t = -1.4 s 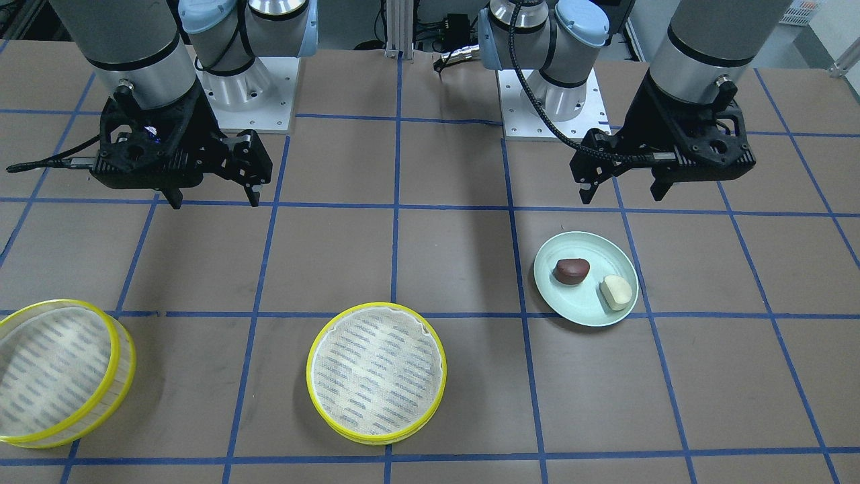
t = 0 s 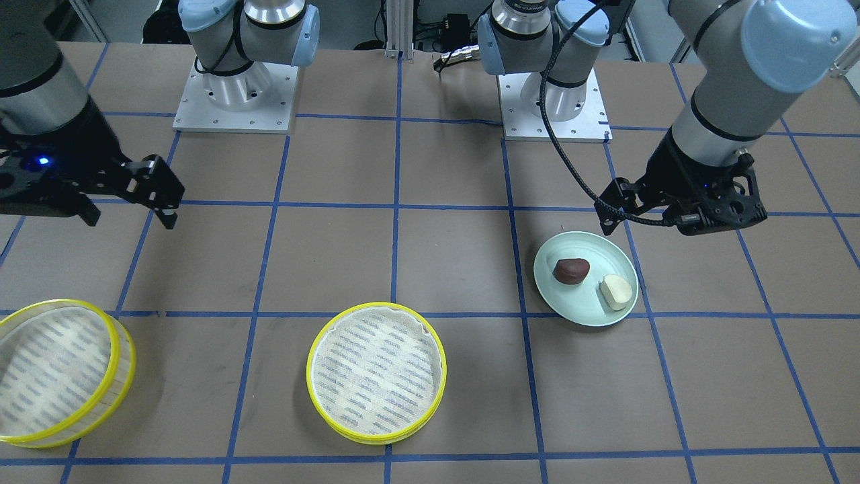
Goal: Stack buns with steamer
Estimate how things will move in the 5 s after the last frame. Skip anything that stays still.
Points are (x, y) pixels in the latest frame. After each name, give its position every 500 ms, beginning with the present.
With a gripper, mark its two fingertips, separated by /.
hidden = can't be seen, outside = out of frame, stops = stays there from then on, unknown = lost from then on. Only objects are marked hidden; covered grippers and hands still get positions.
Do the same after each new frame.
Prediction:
white bun: (615, 292) (615, 291) (615, 290) (615, 289) (619, 289) (621, 289) (586, 307) (551, 324) (525, 337) hidden hidden
brown bun: (571, 270) (571, 270) (571, 270) (571, 270) (582, 292) (594, 313) hidden hidden hidden hidden (594, 313)
yellow-rimmed steamer tray: (54, 372) (54, 372) (54, 372) (54, 372) (54, 372) (54, 372) (55, 372) (56, 372) (55, 370) (51, 359) (60, 354)
robot's left gripper: (660, 223)/(603, 231) (651, 265)/(602, 275) (653, 282)/(610, 294) (638, 296)/(600, 307) (618, 302)/(609, 305) (630, 306)/(628, 307) (651, 311)/(649, 311) (611, 337)/(609, 337) (511, 370)/(509, 371) (424, 388)/(422, 389) (404, 392)/(389, 396)
robot's right gripper: (176, 225)/(105, 222) (75, 260)/(4, 256) outside outside outside outside outside outside outside outside outside

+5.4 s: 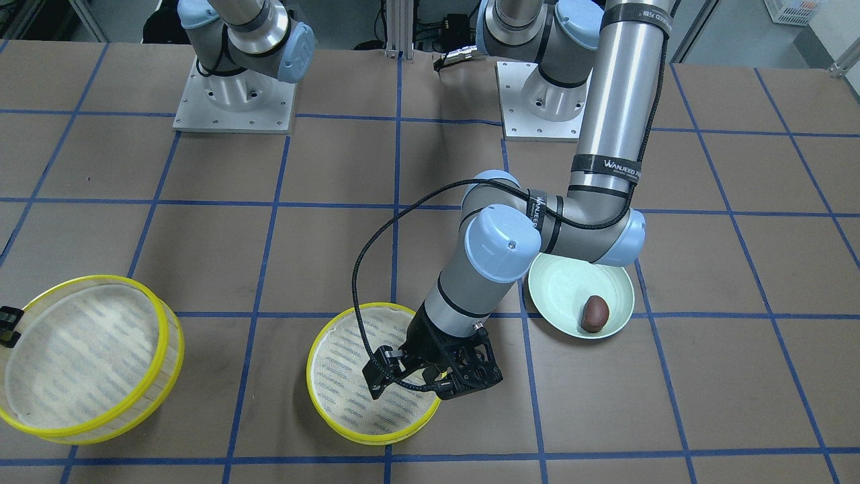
brown bun: (594, 313) hidden hidden hidden (594, 313) (594, 315) (600, 317) (613, 318) (622, 319) hidden hidden
yellow-rimmed steamer tray: (89, 359) (153, 358) (216, 357) (278, 352) (341, 346) (372, 348) (376, 353) stops
robot's left gripper: (418, 384)/(375, 396) (470, 375)/(416, 384) (588, 342)/(534, 350) (629, 323)/(577, 312) (632, 320)/(584, 303) (619, 321)/(576, 306) (603, 321)/(575, 312) (604, 323)/(597, 321) (628, 313)/(622, 312) (623, 302)/(617, 301) (618, 301)/(612, 301)
robot's right gripper: (13, 340)/(8, 340) (68, 333)/(62, 332) (179, 325)/(174, 324) (276, 314)/(272, 312) (300, 315)/(296, 314) (308, 323)/(303, 322) (311, 330)/(307, 329) stops

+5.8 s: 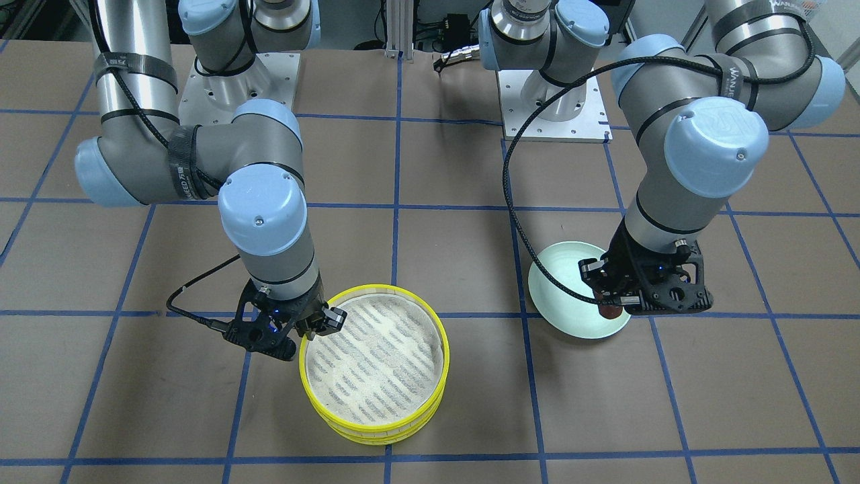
brown bun: (610, 304) (597, 305) (583, 306) (542, 316) (474, 334) (407, 353) (384, 361) (403, 369) (417, 375) stops
robot's left gripper: (611, 299)/(606, 299) (600, 300)/(595, 301) (587, 300)/(581, 302) (527, 315)/(522, 317) (439, 325)/(434, 327) (406, 353)/(391, 356) (407, 349)/(361, 356) (420, 349)/(368, 353) (502, 332)/(445, 336) (630, 285)/(567, 288) (654, 206)/(587, 207)
robot's right gripper: (311, 333)/(306, 331) (313, 334)/(303, 331) (321, 334)/(290, 324) (283, 270)/(236, 262) (252, 186)/(182, 187) (259, 185)/(189, 189) (260, 189)/(189, 194) (260, 191)/(190, 195) (258, 191)/(188, 195) (253, 191)/(181, 194) (242, 195)/(167, 195)

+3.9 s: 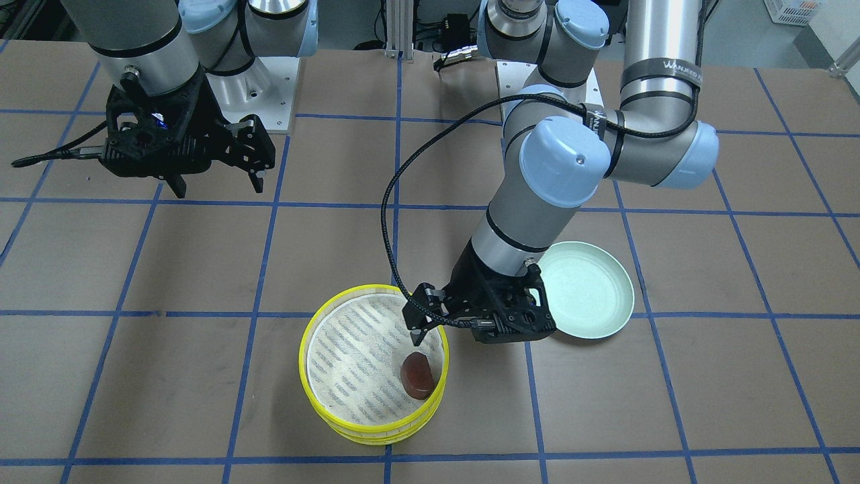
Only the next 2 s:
robot's left gripper: (474, 338)/(418, 342) (604, 304)/(543, 309) (653, 222)/(587, 223) (650, 183)/(583, 182) (647, 180)/(579, 178)
robot's right gripper: (259, 191)/(189, 195) (256, 190)/(184, 193) (239, 195)/(164, 195) (249, 194)/(175, 196) (251, 195)/(177, 197)

